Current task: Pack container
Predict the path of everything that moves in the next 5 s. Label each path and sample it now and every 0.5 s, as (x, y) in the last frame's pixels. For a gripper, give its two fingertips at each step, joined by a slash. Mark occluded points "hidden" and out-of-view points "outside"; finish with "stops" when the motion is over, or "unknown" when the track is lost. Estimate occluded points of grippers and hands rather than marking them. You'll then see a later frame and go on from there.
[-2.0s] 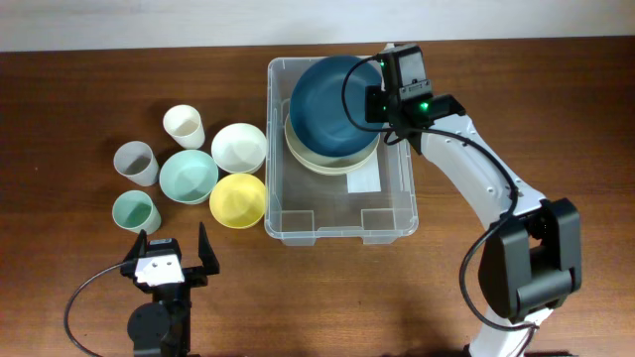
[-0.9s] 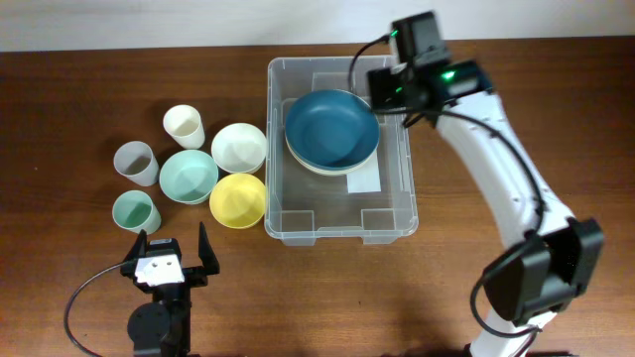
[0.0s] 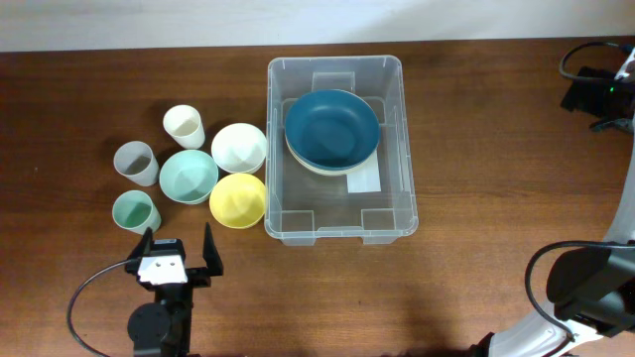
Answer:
mint green cup: (137, 212) (137, 212) (137, 212) (137, 212) (137, 212) (138, 212) (138, 212) (182, 173) (226, 135) (335, 139) (357, 162)
robot's left gripper: (150, 229)/(205, 224) (142, 218)/(198, 212) (135, 147)/(192, 141) (83, 179)/(122, 152) (106, 220)/(144, 187) (89, 250)/(119, 210) (108, 249)/(129, 219) (128, 236)/(128, 236) (143, 151)/(143, 150) (331, 139)/(331, 139) (352, 152)/(352, 152)

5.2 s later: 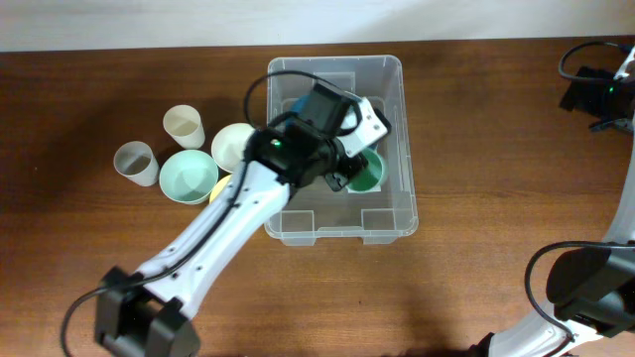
mint green cup: (366, 171) (381, 200) (379, 207) (378, 210) (379, 208) stops
grey cup: (136, 163) (136, 163) (136, 163) (136, 163) (136, 163) (136, 163) (136, 163) (136, 163) (136, 163) (138, 163) (123, 156)
robot's left gripper: (355, 154)/(356, 154) (376, 180)/(376, 181) (374, 188)/(374, 188) (370, 194)/(374, 203) (373, 153)/(389, 185) (280, 76)/(323, 100) (88, 117)/(139, 94) (74, 158)/(112, 126) (104, 180)/(138, 152) (116, 179)/(136, 162) (118, 176)/(119, 176)

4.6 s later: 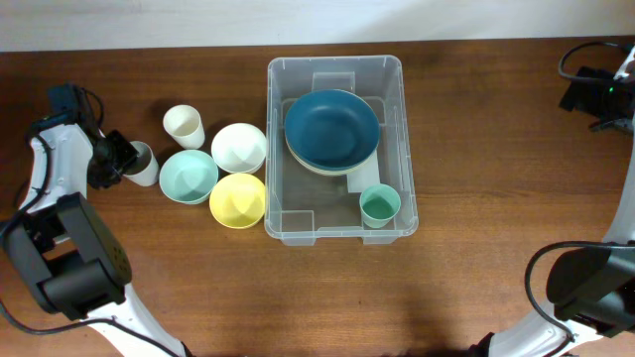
grey cup: (138, 163) (119, 154) (188, 90) (324, 126) (373, 161) (373, 178) (378, 186) (380, 197) (379, 202) stops
robot's left gripper: (121, 177)/(133, 166) (107, 167)/(108, 166) (176, 101)/(177, 100) (316, 121)/(316, 121) (365, 160)/(366, 161) (359, 177)/(359, 178) (371, 184)/(372, 185) (369, 179)/(370, 179) (355, 168)/(373, 178) (186, 90)/(232, 83) (136, 113)/(169, 97)

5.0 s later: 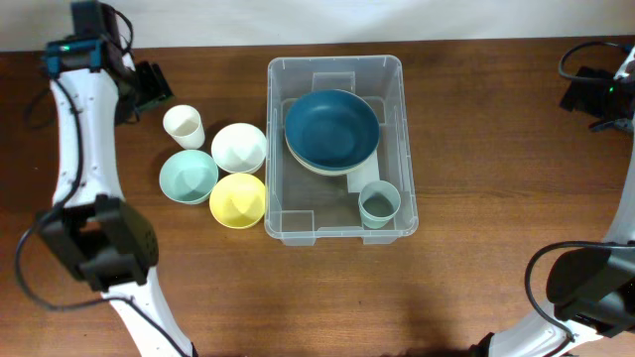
cream cup: (185, 126) (185, 126) (186, 126) (235, 121) (285, 115) (328, 131) (362, 178) (379, 192) (381, 195) stops
robot's left gripper: (136, 113)/(169, 97) (153, 129)/(181, 113) (165, 140)/(183, 129) (164, 122)/(164, 121) (213, 86)/(214, 86) (352, 140)/(353, 140) (365, 184)/(365, 184) (365, 183)/(366, 184) (357, 174)/(380, 186) (298, 132)/(316, 137) (173, 98)/(186, 95)

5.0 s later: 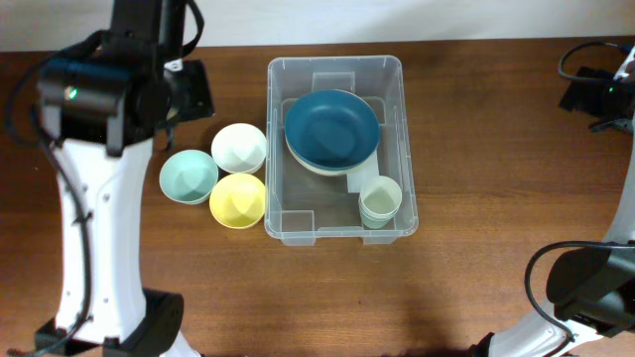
small mint green bowl: (189, 177) (189, 177) (189, 177) (189, 177) (181, 184) (181, 184) (179, 184) (179, 184) (180, 184) (177, 174) (169, 147)
robot's left gripper: (173, 98)/(186, 95) (109, 109)/(125, 100) (147, 161)/(161, 153) (161, 183)/(174, 175) (169, 197)/(182, 190) (174, 190)/(174, 190) (157, 165)/(161, 162) (136, 187)/(157, 176) (147, 209)/(171, 196) (160, 206)/(166, 203) (142, 187)/(142, 187)

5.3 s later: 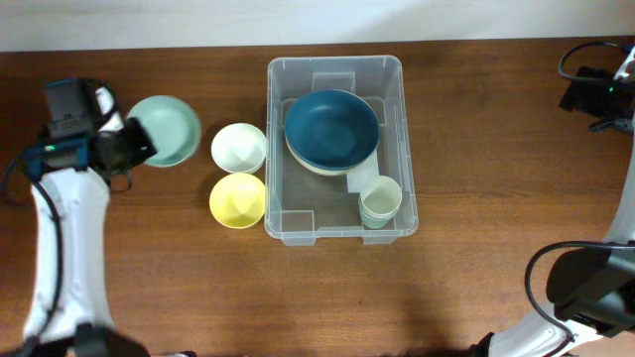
small mint green bowl: (164, 131) (282, 157) (322, 189) (317, 200) (311, 202) stops
small white bowl: (239, 148) hidden (239, 148) (239, 148) (239, 148) (239, 148) (238, 148) (241, 135) (250, 115) (279, 147) (311, 189)
robot's left gripper: (143, 144)/(143, 144) (274, 154)/(274, 154) (301, 182)/(302, 182) (276, 147)/(292, 148) (183, 130)/(210, 123) (195, 156)/(219, 144) (213, 164)/(226, 158) (204, 160)/(204, 160) (215, 116)/(215, 116) (282, 160)/(282, 160) (278, 182)/(285, 183)

